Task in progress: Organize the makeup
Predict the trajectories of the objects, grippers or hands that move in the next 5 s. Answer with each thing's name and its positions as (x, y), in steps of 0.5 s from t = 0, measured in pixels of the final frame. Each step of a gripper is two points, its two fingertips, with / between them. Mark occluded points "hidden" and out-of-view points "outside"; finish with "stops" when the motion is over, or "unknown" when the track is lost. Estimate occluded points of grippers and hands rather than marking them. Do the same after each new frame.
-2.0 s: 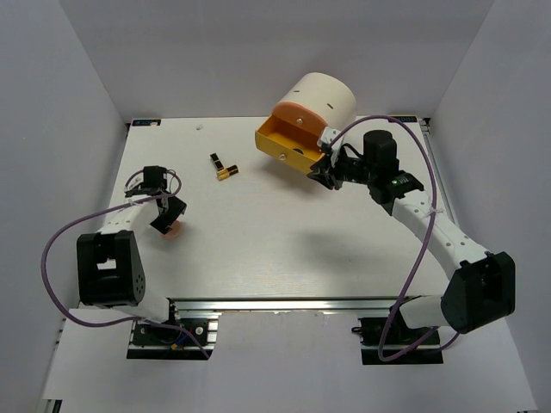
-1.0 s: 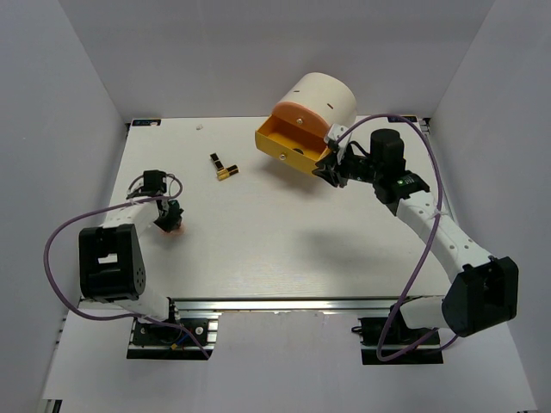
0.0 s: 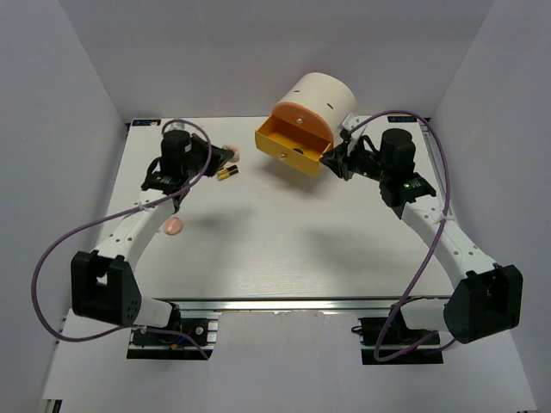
pink makeup puff: (231, 154) (275, 132) (297, 142) (318, 146) stops
pink makeup puff: (173, 226) (173, 226) hidden hidden (173, 226) (173, 226) (173, 226) (176, 222) (198, 202) (247, 159) (282, 134)
robot's left gripper: (232, 153)/(232, 153) (276, 132)/(276, 132) (288, 132)/(294, 124) (283, 123)/(283, 123) (184, 199)/(193, 185) (170, 227)/(183, 213) (173, 225)/(179, 220) (177, 223)/(177, 223) (199, 199)/(199, 199) (250, 156)/(250, 156) (282, 132)/(282, 132)
robot's right gripper: (320, 158)/(323, 154) (342, 154)/(342, 154) (345, 156)/(345, 156) (332, 170)/(333, 169) (325, 186)/(327, 184) stops

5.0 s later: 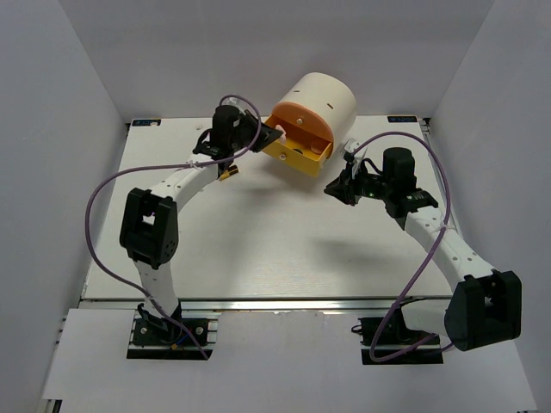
pink makeup puff: (280, 133) (301, 139) (300, 139) (300, 139) (300, 139) (300, 139) (300, 139) (300, 139) (300, 139) (300, 139) hidden
dark green makeup puff: hidden hidden (171, 207) (171, 207) (171, 207) (171, 207) (186, 197) (229, 167) (269, 131) (281, 138) hidden
robot's left gripper: (280, 133)/(280, 133) (281, 133)/(289, 123) (223, 148)/(233, 138) (174, 207)/(188, 192) (165, 211)/(180, 197) (164, 214)/(176, 204) (172, 207)/(173, 207) (225, 171)/(225, 170) (269, 130)/(269, 130) (277, 128)/(286, 119) (247, 129)/(247, 129)
robot's right gripper: (324, 189)/(326, 186) (324, 190)/(326, 185) (288, 211)/(293, 196) (275, 215)/(282, 198) (281, 220)/(288, 203) (282, 220)/(289, 202) (285, 219)/(292, 201) (310, 176)/(316, 166) (334, 158)/(334, 158) (326, 168)/(330, 164) (287, 180)/(287, 180)

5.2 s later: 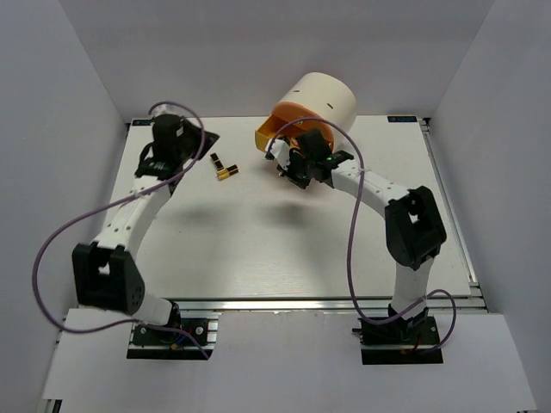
yellow drawer: (293, 146) (301, 139) stops
robot's left gripper: (219, 136)/(219, 136) (214, 163)/(214, 163) (224, 163)/(225, 163) (257, 169)/(259, 165) (285, 161)/(286, 158) (296, 160)/(300, 155) (298, 157)/(301, 150) (299, 156)/(300, 152) (291, 166)/(293, 162) (281, 180)/(289, 169) (258, 171)/(271, 162)
robot's right gripper: (290, 179)/(290, 179) (296, 166)/(297, 163) (294, 169)/(308, 148) (298, 157)/(298, 157) (324, 144)/(324, 144) (333, 150)/(333, 150) (332, 156)/(332, 156) (332, 159)/(332, 159) (333, 160)/(333, 160) (329, 165)/(337, 158) (329, 171)/(338, 161)

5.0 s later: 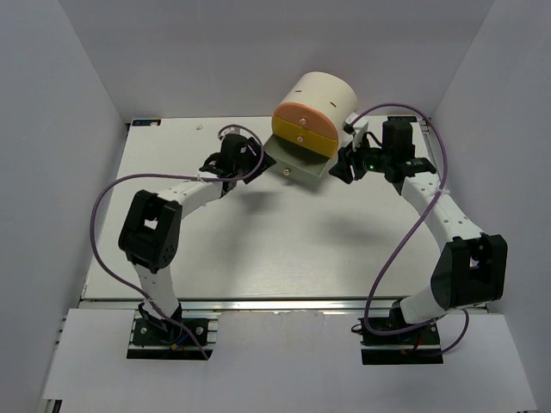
black and gold lipstick: hidden (227, 173) (227, 173) (227, 173) (227, 173) (228, 171) (230, 168) (243, 162) (275, 151) (282, 141) (300, 163)
robot's left gripper: (260, 171)/(273, 162) (219, 164)/(239, 159) (215, 150)/(235, 152) (226, 147)/(242, 153) (232, 162)/(246, 169) (229, 166)/(237, 170) (228, 172)/(233, 174) (239, 145)/(244, 144) (273, 137)/(276, 134) (276, 131)/(278, 126) (276, 135)/(282, 123)

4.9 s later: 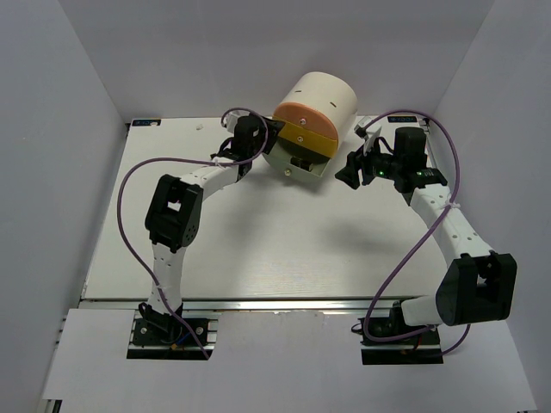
black and gold lipstick: hidden (217, 164) (217, 164) (217, 164) (216, 165) (221, 169) (271, 151) (291, 151) hidden hidden hidden
robot's left gripper: (276, 136)/(282, 123) (250, 138)/(250, 138) (203, 160)/(220, 154) (206, 166)/(222, 162) (210, 162)/(215, 161) (217, 166)/(221, 163) (266, 144)/(270, 140) (282, 144)/(288, 134) (273, 140)/(273, 140) (213, 164)/(213, 164) (209, 177)/(210, 176)
robot's right gripper: (336, 174)/(347, 163) (335, 176)/(347, 165) (334, 179)/(346, 167) (336, 176)/(349, 166) (338, 171)/(353, 163) (338, 170)/(353, 162) (339, 170)/(352, 163) (341, 168)/(347, 165) (305, 186)/(305, 186) (293, 194)/(293, 194) (295, 187)/(304, 166)

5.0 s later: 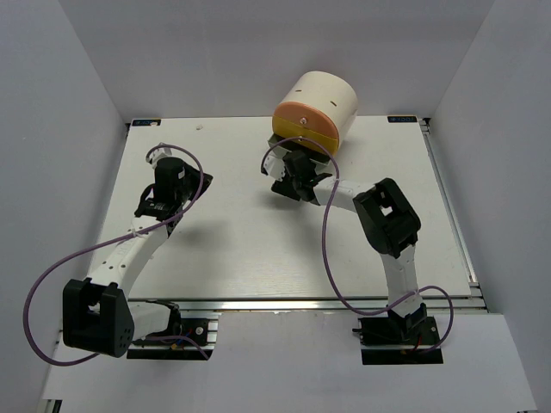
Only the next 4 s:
robot's left gripper: (209, 177)/(210, 176) (210, 177)/(210, 176) (210, 176)/(212, 175) (207, 174)/(225, 161) (209, 170)/(228, 159) (206, 169)/(226, 160) (205, 171)/(225, 161) (204, 176)/(224, 167) (204, 176)/(224, 167)
robot's right gripper: (295, 187)/(304, 166) (302, 169)/(307, 161) (296, 184)/(306, 164) (296, 176)/(310, 156) (341, 162)/(363, 155) (354, 162)/(379, 158) (355, 173)/(380, 168) (357, 178)/(383, 173) (358, 180)/(384, 174)

